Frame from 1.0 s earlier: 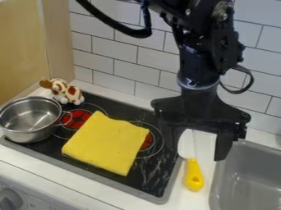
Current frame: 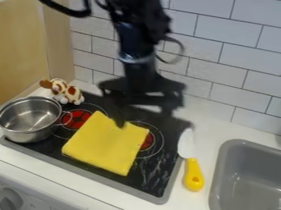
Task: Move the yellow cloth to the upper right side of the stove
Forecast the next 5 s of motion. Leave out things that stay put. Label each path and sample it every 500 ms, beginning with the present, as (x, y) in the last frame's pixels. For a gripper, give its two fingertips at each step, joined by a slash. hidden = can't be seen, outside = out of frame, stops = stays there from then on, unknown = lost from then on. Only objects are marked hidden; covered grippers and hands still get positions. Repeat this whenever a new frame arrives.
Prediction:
yellow cloth: (108, 142) (108, 142) (108, 142) (108, 142) (108, 142) (111, 139) (121, 131) (147, 124) (162, 122) (168, 123) (168, 123)
black robot gripper: (121, 127)/(166, 131) (99, 125)/(139, 126) (95, 131)/(132, 133) (91, 140)/(127, 143) (90, 145)/(125, 148) (93, 144)/(127, 147) (103, 134)/(136, 138) (131, 126)/(161, 132) (150, 122)/(180, 130) (160, 121)/(191, 131) (160, 118)/(191, 128)

